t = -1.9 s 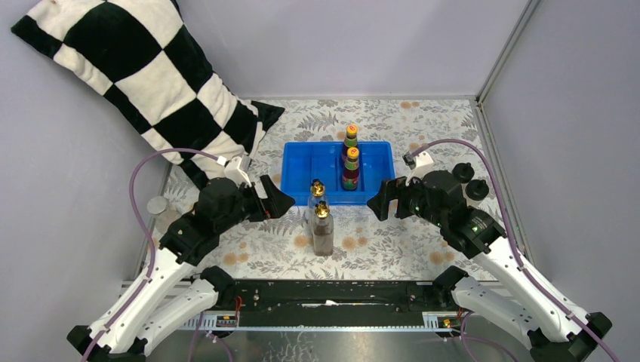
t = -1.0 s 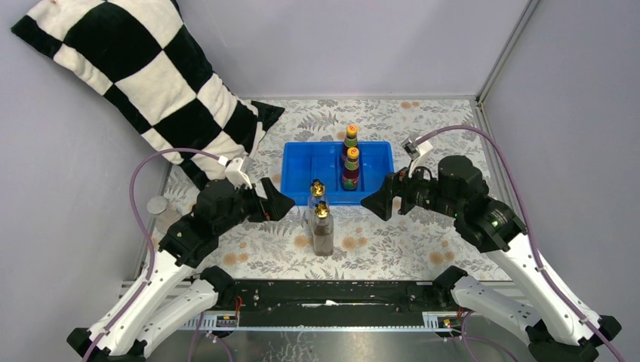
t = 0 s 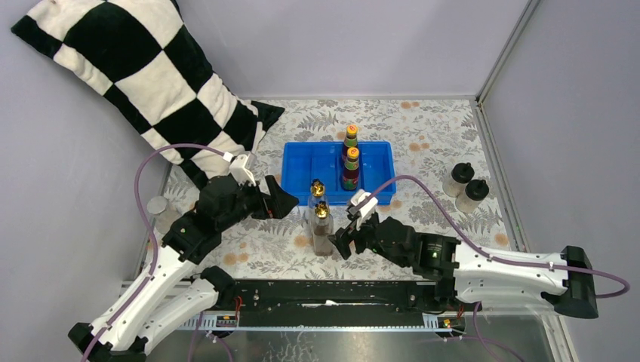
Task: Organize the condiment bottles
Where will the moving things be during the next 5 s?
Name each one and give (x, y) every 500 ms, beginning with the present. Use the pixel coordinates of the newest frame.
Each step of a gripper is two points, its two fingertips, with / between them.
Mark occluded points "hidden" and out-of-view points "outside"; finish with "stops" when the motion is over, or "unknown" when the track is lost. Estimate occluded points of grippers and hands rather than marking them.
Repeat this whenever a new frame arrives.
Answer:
gold-spouted glass bottle with dark contents: (322, 230) (322, 230) (322, 230) (322, 230) (326, 229) (326, 230) (327, 231) (337, 229) (355, 217) (351, 192) (345, 170)
robot's right gripper: (328, 236)/(346, 216) (312, 229)/(333, 209) (305, 221)/(325, 206) (313, 217)/(329, 207) (321, 215)/(334, 207) (317, 219)/(337, 206) (317, 216)/(329, 209) (331, 215)/(341, 209) (352, 197)/(364, 192) (347, 164)/(359, 160) (339, 147)/(351, 143)

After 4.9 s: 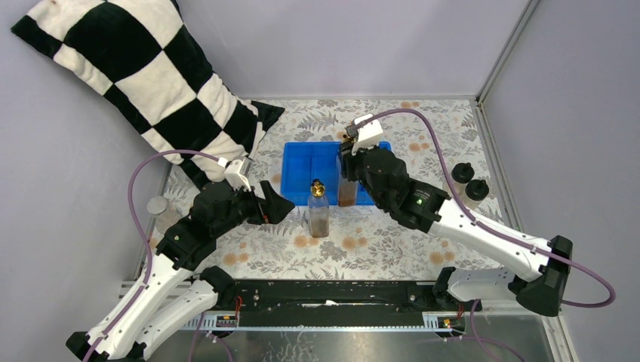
gold-spouted glass bottle with dark contents: (347, 172) (334, 155) (320, 140) (321, 129) (326, 126) (323, 131) (324, 136) stops
robot's right gripper: (340, 150)/(351, 146) (330, 130)/(341, 126) (312, 119)/(324, 115) (311, 111)/(322, 107) (320, 103)/(330, 101) (317, 109)/(327, 106) (319, 116)/(329, 113) (317, 122)/(340, 117) (322, 110)/(349, 106) (357, 124)/(386, 117) (369, 171)/(394, 164)

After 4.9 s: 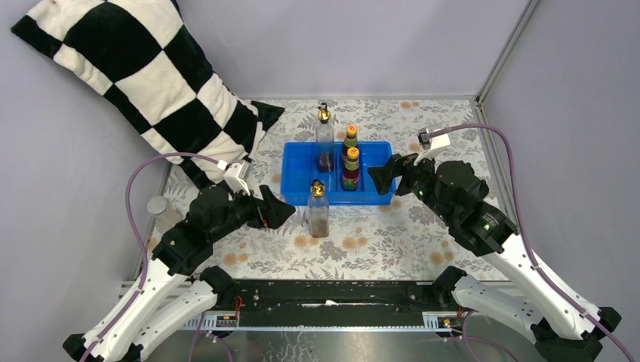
gold-spouted glass bottle with brown contents: (318, 210) (318, 210) (318, 210) (318, 210) (318, 210) (318, 210) (317, 210) (316, 209) (317, 209) (319, 205) (318, 192)
robot's right gripper: (369, 168)/(395, 161) (370, 184)/(394, 176) (360, 203)/(377, 192) (335, 222)/(348, 203) (321, 227)/(337, 207) (307, 210)/(324, 190) (304, 197)/(318, 185) (305, 189)/(315, 183) (307, 189)/(316, 183) (311, 190)/(320, 183) (304, 172)/(314, 165)

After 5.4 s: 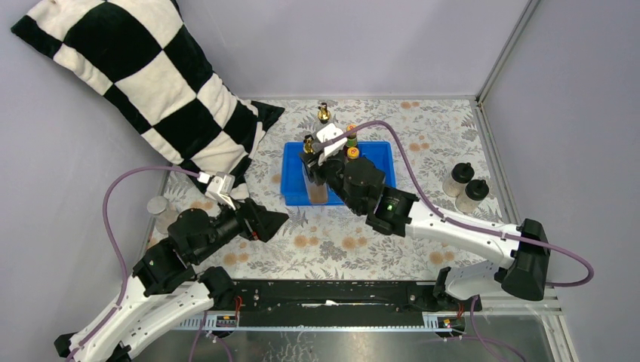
gold-spouted glass bottle with brown contents: (314, 172) (321, 158) (324, 150) (321, 153) (320, 157) stops
robot's left gripper: (268, 208)/(288, 214) (268, 209)/(288, 216) (267, 210)/(288, 216) (267, 210)/(288, 216) (268, 211)/(288, 216) (268, 211)/(289, 216) (269, 211)/(290, 216) (296, 203)/(319, 208) (401, 205)/(425, 220) (434, 184)/(455, 203) (451, 176)/(467, 196)
robot's right gripper: (300, 151)/(311, 143) (317, 124)/(328, 118) (312, 129)/(322, 123) (309, 127)/(318, 122) (310, 137)/(319, 132) (306, 140)/(324, 130) (312, 133)/(334, 123) (357, 121)/(385, 111) (407, 146)/(436, 137) (412, 160)/(441, 150) (401, 161)/(430, 151)

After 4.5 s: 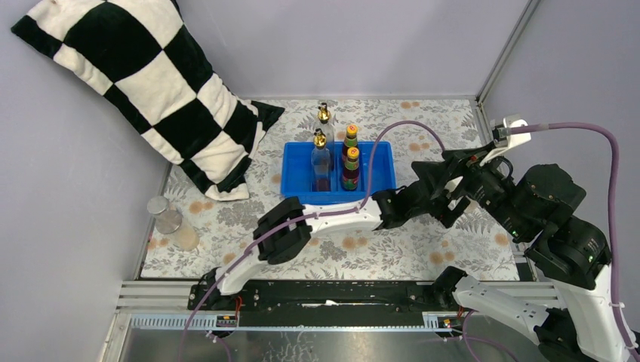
silver-lidded jar with blue label: (165, 213) (165, 213) (165, 213) (165, 213) (165, 213) (165, 213) hidden hidden hidden (166, 212) (173, 202)
robot's left gripper: (435, 182)/(456, 201) (451, 175)/(467, 196) (417, 162)/(439, 184) (329, 141)/(364, 148) (237, 153)/(263, 133) (181, 195)/(195, 168) (156, 219)/(167, 192) (152, 211)/(168, 187) (144, 214)/(159, 189) (153, 215)/(164, 197) (159, 208)/(169, 193)
robot's right gripper: (411, 160)/(440, 150) (400, 161)/(430, 151) (392, 160)/(420, 149) (394, 169)/(422, 157) (413, 161)/(444, 151) (399, 174)/(430, 160) (392, 180)/(422, 165) (388, 183)/(416, 168) stops

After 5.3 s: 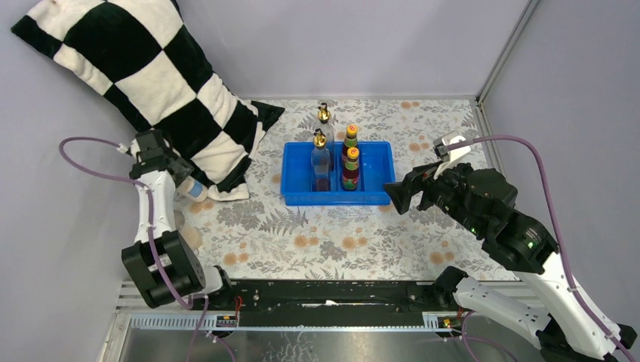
silver-lidded jar with blue label: (189, 186) (244, 163) (282, 149) (293, 149) (295, 155) stops
robot's left gripper: (172, 184)/(185, 171) (229, 161)/(245, 153) (272, 128)/(290, 124) (277, 135)/(294, 133) (281, 145)/(297, 143) (283, 144)/(298, 143) (282, 144)/(299, 143) (278, 139)/(301, 137) (271, 129)/(298, 127) (254, 145)/(282, 141) (259, 195)/(280, 197)
robot's right gripper: (383, 183)/(411, 168) (379, 182)/(407, 168) (376, 183)/(403, 169) (370, 183)/(397, 169) (369, 182)/(396, 169) (369, 184)/(396, 171) (369, 187)/(396, 174) (368, 188)/(394, 175) (367, 190)/(392, 176) (372, 193)/(397, 180) (378, 222)/(400, 209)

